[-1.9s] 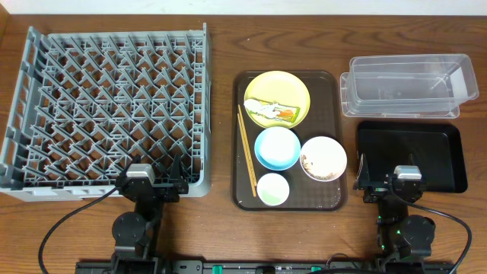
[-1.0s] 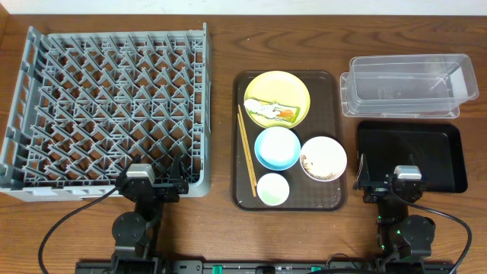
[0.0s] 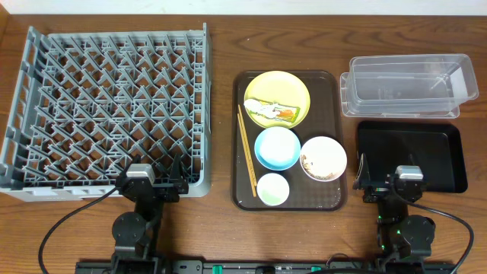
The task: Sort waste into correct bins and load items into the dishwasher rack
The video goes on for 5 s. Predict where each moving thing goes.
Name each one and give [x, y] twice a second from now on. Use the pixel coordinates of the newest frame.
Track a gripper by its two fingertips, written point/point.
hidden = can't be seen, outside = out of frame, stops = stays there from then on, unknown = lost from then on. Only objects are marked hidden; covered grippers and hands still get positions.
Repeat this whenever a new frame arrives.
robot's left gripper: [139, 155]/[177, 157] [139, 155]/[178, 157] [140, 157]/[178, 158] [131, 164]/[172, 163] [136, 158]/[175, 156] stops
robot's right gripper: [365, 155]/[407, 157] [367, 147]/[411, 148] [349, 112]/[389, 106] [320, 81]/[354, 67] [266, 102]/[287, 86] [253, 116]/[263, 107] [261, 117]/[272, 109] [267, 115]/[275, 109] [273, 110]/[273, 110] [284, 85]/[292, 80] [251, 115]/[270, 104]

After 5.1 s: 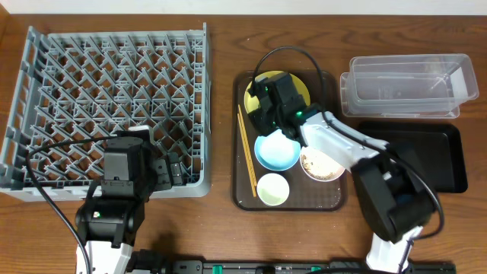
yellow plate: [277, 100] [292, 99] [296, 99] stops
crumpled white tissue: [269, 109] [282, 96] [297, 83] [325, 86] [368, 87] [371, 98] [371, 102] stops
yellow-green snack wrapper: hidden hidden hidden [301, 93] [301, 93] [301, 93] [301, 93] [300, 93] [298, 92] [308, 62] [364, 60]
robot's right gripper: [251, 120]/[267, 110] [265, 103]/[265, 103] [289, 88]/[289, 88] [307, 81]/[307, 81] [371, 76]/[380, 76] [363, 76]/[384, 77] [307, 87]/[330, 77] [291, 105]/[317, 87] [304, 108]/[304, 107] [325, 74]/[325, 74] [381, 82]/[386, 81]

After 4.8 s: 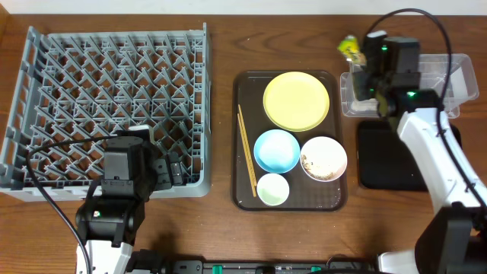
yellow-green snack wrapper: [355, 52] [379, 72] [383, 80] [387, 88] [390, 92] stops
white bowl: [323, 158] [323, 158] [323, 158] [323, 158] [323, 158] [323, 158] [323, 158] [324, 158] [324, 158] [335, 152] [361, 137]
robot's right gripper: [369, 73]/[370, 72] [371, 88]/[393, 85] [384, 68]/[386, 68] [370, 93]/[370, 92] [381, 68]/[392, 67] [335, 130]/[346, 129] [318, 153]/[329, 152] [300, 175]/[309, 171] [306, 171]/[306, 171] [311, 141]/[311, 141] [347, 124]/[347, 124]

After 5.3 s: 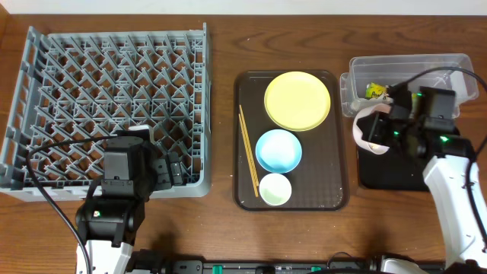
white bowl: [375, 129] [374, 142] [375, 143] [388, 142] [396, 141] [403, 139] [406, 136] [407, 133] [409, 130] [380, 94] [368, 80]
rice food scraps: [374, 133] hidden [374, 162] [378, 161] [380, 160] stops
robot's right gripper: [360, 123]/[360, 123] [369, 137]/[369, 137] [373, 137]/[373, 137] [394, 138]/[394, 138] [406, 137]/[406, 137] [409, 134]/[409, 134] [414, 130]/[414, 130] [415, 128]/[415, 128] [414, 126]/[414, 126] [379, 100]/[379, 100] [358, 89]/[358, 89]

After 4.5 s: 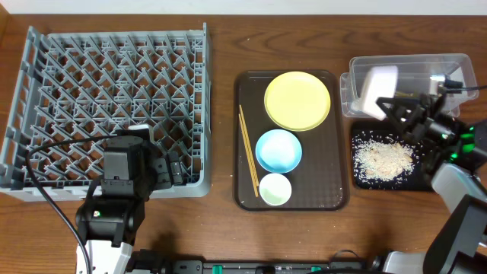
white bowl: [378, 91] [368, 79] [361, 62] [345, 65] [317, 85] [300, 97] stops
robot's right gripper: [376, 100]/[376, 100] [359, 88]/[359, 88] [370, 52]/[370, 52] [330, 76]/[330, 76] [293, 90]/[293, 90] [285, 109]/[292, 103] [319, 113]/[319, 113] [352, 173]/[352, 173] [369, 203]/[369, 203] [383, 201]/[383, 201] [387, 197]/[387, 197]

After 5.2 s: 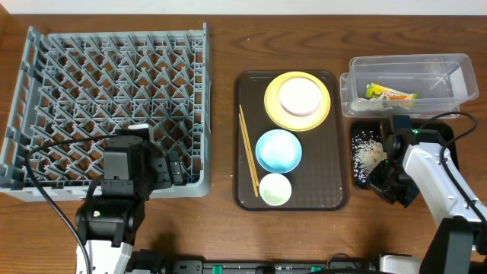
crumpled white tissue: [371, 104] [371, 104] [371, 104] [371, 100] [371, 96] [370, 93] [369, 89] stops
yellow-green snack wrapper: [391, 93] [391, 93] [391, 93] [391, 89] [391, 86] [391, 82] stops
rice food scraps: [382, 158] [382, 156] [385, 147] [386, 143] [387, 139] [388, 135] [387, 131] [389, 130] [394, 130] [398, 131] [400, 131]
black tray bin: [405, 155] [406, 155] [409, 145] [410, 141] [411, 137] [412, 132] [409, 129] [410, 128] [412, 129] [415, 130] [417, 130]
clear plastic bin: [409, 85] [409, 85] [409, 84] [409, 81] [409, 78] [409, 74] [409, 71] stops
robot's right gripper: [388, 201]/[388, 201] [384, 200]/[384, 200] [391, 186]/[391, 186] [397, 175]/[397, 175] [402, 173]/[402, 174] [406, 167]/[407, 168] [381, 159]/[386, 161] [342, 135]/[353, 136] [346, 143]/[346, 143] [363, 158]/[363, 158] [356, 155]/[356, 155]

